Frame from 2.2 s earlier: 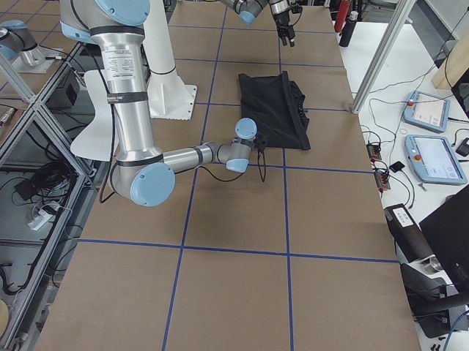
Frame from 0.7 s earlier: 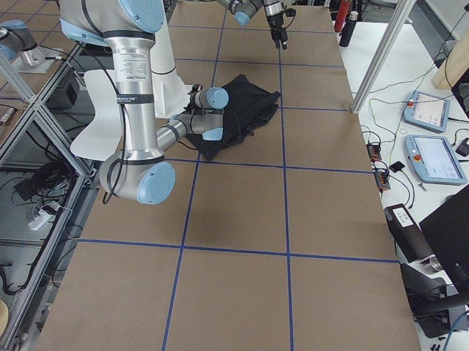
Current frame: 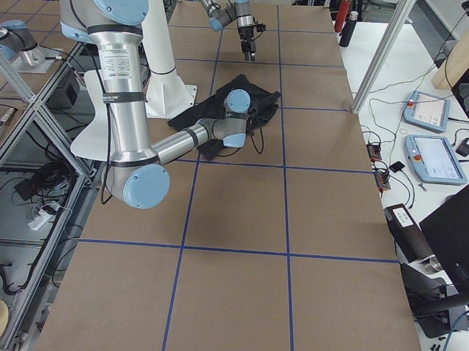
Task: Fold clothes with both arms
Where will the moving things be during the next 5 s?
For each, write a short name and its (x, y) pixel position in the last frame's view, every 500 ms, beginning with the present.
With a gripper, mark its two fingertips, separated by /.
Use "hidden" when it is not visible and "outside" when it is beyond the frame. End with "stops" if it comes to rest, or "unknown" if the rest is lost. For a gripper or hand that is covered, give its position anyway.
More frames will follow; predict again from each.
black garment: (227, 115) (227, 115) (227, 115) (227, 115) (227, 115) (230, 114) (240, 110) (251, 107) (259, 106) (266, 105) (266, 106)
robot's left gripper: (248, 60)/(253, 61) (241, 67)/(246, 67) (240, 73)/(246, 74) (240, 75)/(244, 76) (241, 77)/(243, 78) (242, 76)/(242, 76) (259, 73)/(259, 73) (285, 76)/(285, 76) (301, 78)/(301, 78) (311, 81)/(311, 81) (313, 80)/(314, 81)
robot's right gripper: (231, 98)/(226, 116) (235, 94)/(230, 113) (236, 94)/(231, 113) (237, 95)/(232, 114) (237, 96)/(233, 114) (238, 96)/(233, 115) (238, 97)/(233, 115) (238, 96)/(233, 115) (240, 95)/(235, 114) (242, 94)/(237, 113) (244, 91)/(239, 110)

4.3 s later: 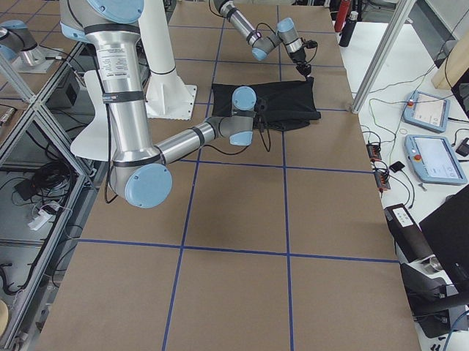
robot's left gripper: (309, 80)/(309, 80) (313, 81)/(313, 81) (314, 72)/(318, 73) (305, 48)/(309, 49) (298, 34)/(300, 34) (294, 34)/(297, 33) stops
robot's right gripper: (241, 94)/(237, 113) (243, 92)/(238, 111) (247, 92)/(243, 111) (250, 95)/(250, 113) (246, 96)/(248, 111) (233, 103)/(236, 114) (225, 111)/(229, 121) (222, 114)/(225, 123) (221, 115)/(225, 124) (223, 118)/(227, 127) (227, 123)/(231, 132)

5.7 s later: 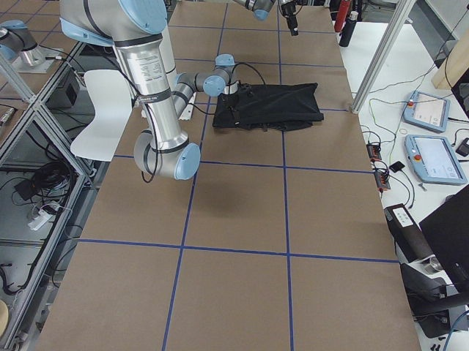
robot's right gripper: (232, 117)/(237, 126) (230, 116)/(236, 125) (230, 120)/(236, 129) (234, 124)/(239, 133) (236, 131)/(241, 140) (242, 119)/(247, 129) (248, 113)/(254, 121) (246, 117)/(253, 125) (246, 120)/(253, 128) (250, 124)/(258, 132) (253, 133)/(260, 141)

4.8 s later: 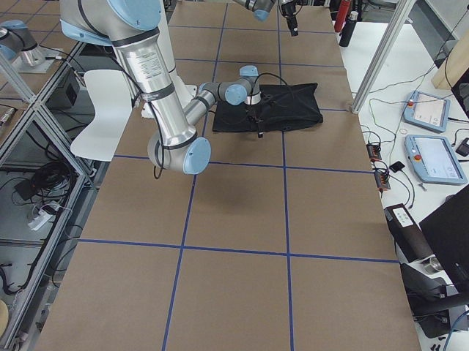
robot's right gripper: (253, 129)/(260, 137) (254, 130)/(261, 139) (264, 111)/(272, 120) (273, 111)/(281, 120) (275, 117)/(282, 125) (276, 123)/(284, 132) (283, 134)/(292, 144) (290, 117)/(299, 127) (293, 112)/(302, 122) (291, 114)/(300, 124) (290, 117)/(299, 126)

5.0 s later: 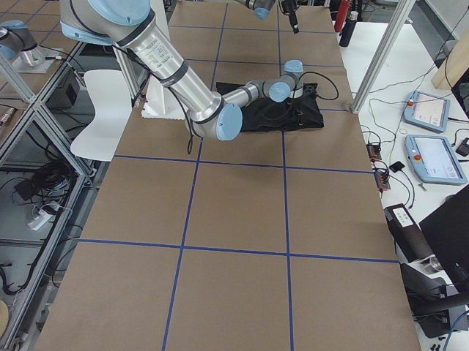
robot's left gripper: (296, 33)/(297, 32) (297, 33)/(297, 32) (296, 33)/(297, 33) (293, 35)/(294, 33) (270, 46)/(273, 43) (246, 63)/(251, 59) (228, 75)/(233, 71) (222, 80)/(227, 77) (218, 83)/(223, 81) stops
robot's right gripper: (291, 118)/(299, 127) (293, 123)/(301, 132) (294, 125)/(303, 135) (293, 116)/(302, 127) (276, 114)/(283, 128) (261, 105)/(263, 122) (251, 100)/(251, 116) stops

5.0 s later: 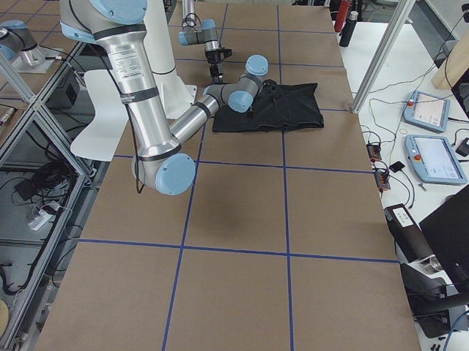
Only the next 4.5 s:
robot's right gripper: (248, 100)/(248, 116) (248, 100)/(248, 116) (248, 100)/(248, 117) (247, 101)/(247, 117) (236, 106)/(234, 120) (228, 111)/(225, 123) (222, 115)/(220, 127) (220, 119)/(217, 131) (216, 120)/(214, 131) (216, 119)/(214, 131)

